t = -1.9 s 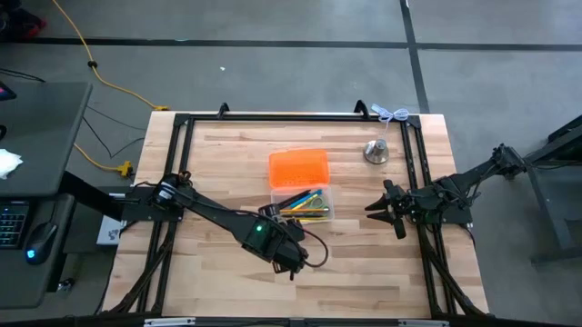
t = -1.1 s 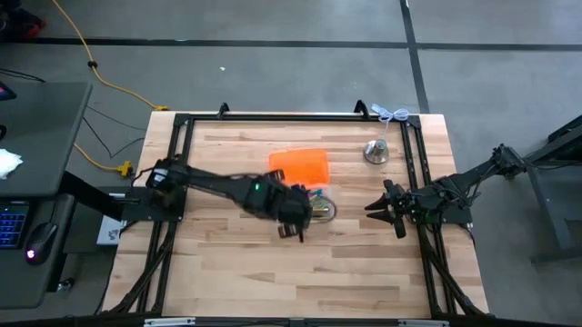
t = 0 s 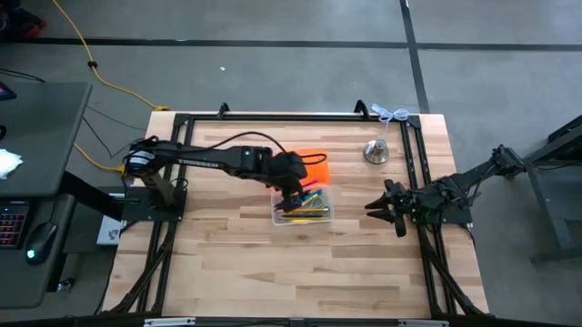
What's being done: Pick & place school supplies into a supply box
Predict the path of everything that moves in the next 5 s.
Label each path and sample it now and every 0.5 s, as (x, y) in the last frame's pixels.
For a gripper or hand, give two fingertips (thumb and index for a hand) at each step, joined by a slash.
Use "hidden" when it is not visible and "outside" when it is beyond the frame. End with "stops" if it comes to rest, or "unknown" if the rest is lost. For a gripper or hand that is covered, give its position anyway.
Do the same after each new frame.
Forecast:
pink pen: (300, 187) (308, 194) (308, 197) (304, 195) (299, 189) (301, 186) (303, 182) (307, 173) (310, 166) (309, 175) (307, 192)
robot's left gripper: (301, 186)/(301, 189) (309, 193)/(309, 195) (313, 200)/(312, 202) (306, 197)/(304, 198) (294, 188)/(291, 190) (287, 185)/(284, 186) (302, 184)/(300, 185) (310, 174)/(310, 174) (313, 167)/(313, 166) (313, 170)/(313, 170) (308, 191)/(309, 192)

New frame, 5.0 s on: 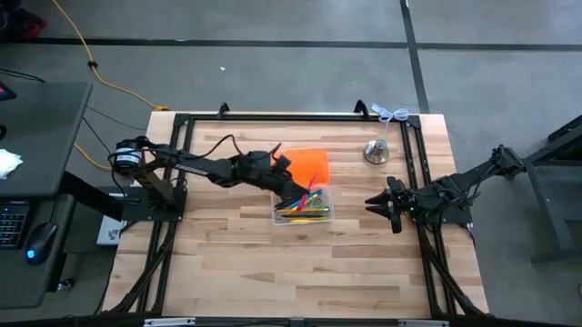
pink pen: (307, 192) (297, 189) (287, 187) (290, 192) (293, 197) (297, 202) (298, 204) stops
robot's left gripper: (308, 191)/(309, 192) (301, 190)/(302, 192) (289, 186)/(290, 189) (289, 201)/(290, 204) (299, 198)/(300, 200) (303, 200)/(303, 203) (301, 202)/(301, 205) (301, 201)/(302, 204) (302, 201)/(302, 204) (302, 199)/(302, 206) (301, 196)/(302, 206)

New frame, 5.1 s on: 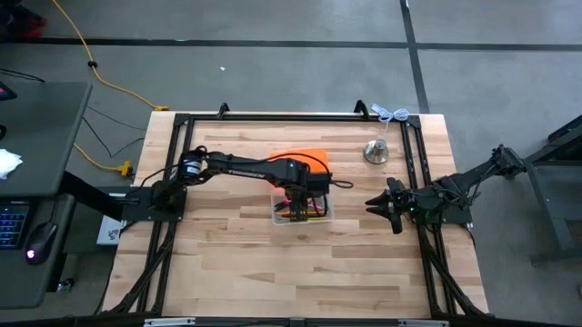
robot's left gripper: (300, 194)/(300, 205) (297, 186)/(298, 196) (290, 176)/(292, 187) (279, 171)/(282, 183) (264, 170)/(266, 184) (246, 167)/(248, 181) (243, 186)/(245, 198) (242, 199)/(242, 211) (244, 210)/(243, 220) (240, 209)/(239, 219) (235, 209)/(234, 218)

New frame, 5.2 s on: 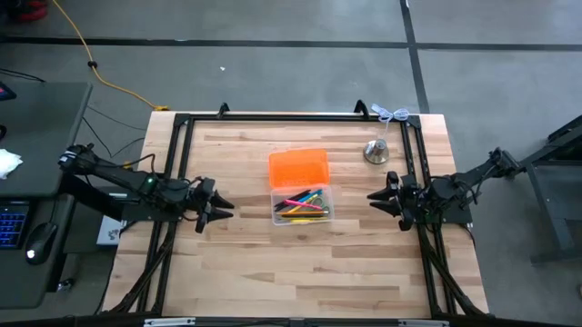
robot's left gripper: (234, 207)/(233, 216) (233, 205)/(231, 213) (234, 200)/(233, 209) (235, 200)/(234, 209) (238, 191)/(236, 199) (237, 191)/(236, 200) (235, 192)/(235, 201) (227, 189)/(226, 198) stops
robot's right gripper: (369, 205)/(368, 200) (370, 201)/(369, 195) stops

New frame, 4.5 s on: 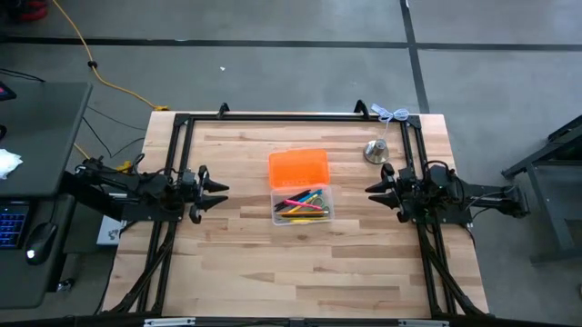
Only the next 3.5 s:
human hand: outside outside outside outside (15, 253)/(33, 236) (23, 243)/(38, 227) stops

